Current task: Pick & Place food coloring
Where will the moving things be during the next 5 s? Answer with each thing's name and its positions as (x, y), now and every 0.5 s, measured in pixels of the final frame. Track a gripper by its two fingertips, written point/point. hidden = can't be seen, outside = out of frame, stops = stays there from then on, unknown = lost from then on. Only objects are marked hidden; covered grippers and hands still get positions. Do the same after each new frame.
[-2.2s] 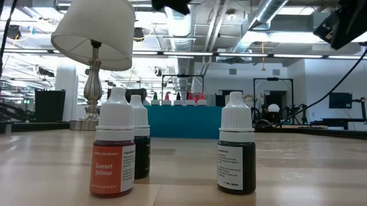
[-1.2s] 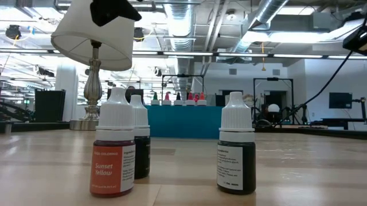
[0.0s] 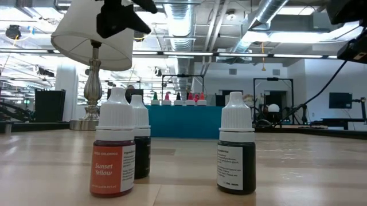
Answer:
robot's left gripper: (149, 32)/(154, 14) (149, 32)/(154, 14) (151, 28)/(155, 9) (140, 24)/(140, 4) (136, 21)/(135, 0) (132, 25)/(131, 5) (131, 26)/(131, 7) (131, 26)/(131, 7) (131, 26)/(131, 7) (129, 31)/(128, 14) (118, 45)/(117, 35)
robot's right gripper: outside outside outside outside outside outside outside outside outside outside (331, 69)/(326, 72)

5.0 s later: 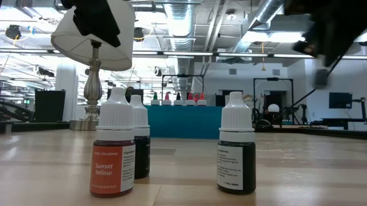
dark food coloring bottle with white cap: (321, 72) (257, 58) hidden hidden hidden hidden hidden hidden hidden hidden hidden
robot's right gripper: (331, 69)/(326, 72) (253, 52)/(252, 53) (223, 64)/(223, 65) (222, 97)/(221, 97) (218, 105)/(217, 105) (220, 112)/(219, 112) (220, 120)/(219, 120) (221, 125)/(220, 125) (222, 126)/(220, 126) (221, 118)/(219, 118) (218, 71)/(215, 74)

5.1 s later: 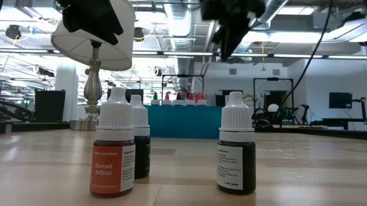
robot's left gripper: (116, 43)/(120, 35) (139, 19)/(141, 7) (151, 16)/outside (161, 2)/outside (161, 2)/outside (155, 2)/outside (154, 3)/outside (154, 3)/outside outside (149, 0)/outside (149, 1)/outside
robot's right gripper: (226, 60)/(222, 63) outside/(262, 6) outside outside outside outside outside outside outside outside outside

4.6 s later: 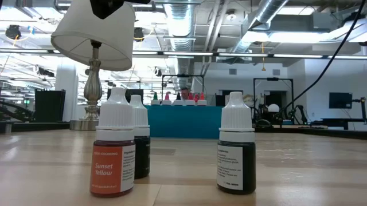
dark food coloring bottle with white cap: hidden hidden hidden hidden hidden hidden hidden (291, 72) (261, 65) (239, 57) (216, 56)
robot's left gripper: (149, 1)/outside (149, 1)/outside (149, 2)/outside (147, 5)/outside (148, 7)/outside (149, 7)/outside (149, 7)/outside (149, 7)/outside (148, 9)/outside (149, 10)/outside (153, 15)/(157, 0)
robot's right gripper: outside outside outside outside outside outside/(358, 75) (347, 74)/(337, 78) (307, 71)/(300, 76) (261, 60)/(257, 65) (245, 54)/(242, 59) (211, 42)/(210, 46)

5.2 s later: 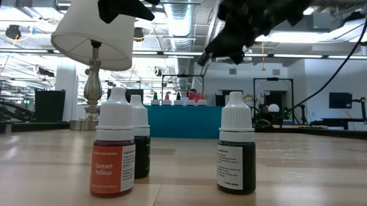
dark food coloring bottle with white cap: (206, 57) (204, 66) (196, 89) (204, 105) hidden hidden hidden hidden hidden hidden hidden
robot's left gripper: (154, 18)/(158, 4) (153, 27)/(157, 16) (151, 31)/(156, 21) (148, 34)/(152, 24) (146, 36)/(151, 26) stops
robot's right gripper: (206, 51)/(206, 55) (203, 64)/(204, 66) (194, 86)/(195, 88) (203, 104)/(203, 105) (207, 115)/(207, 115) (208, 115)/(208, 116) (207, 117)/(207, 118) (210, 125)/(210, 125) (215, 127)/(216, 127) (216, 128)/(217, 128) (212, 120)/(212, 120)

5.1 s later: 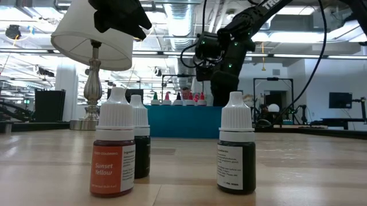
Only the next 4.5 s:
black food coloring bottle with white cap: (136, 138) (136, 138) (136, 138) (136, 138) (136, 138) (136, 138) (136, 138) (138, 138) (141, 138) (144, 137)
robot's left gripper: (145, 37)/(150, 28) (145, 37)/(149, 28) (145, 5)/outside outside (142, 55)/(116, 18) (158, 86)/(135, 64) (160, 108)/(133, 91) (157, 121)/(130, 111) (159, 120)/(132, 112) (161, 123)/(138, 117)
robot's right gripper: (213, 118)/(213, 118) (212, 83)/(212, 85) (240, 29)/(237, 34) outside outside outside outside outside outside outside

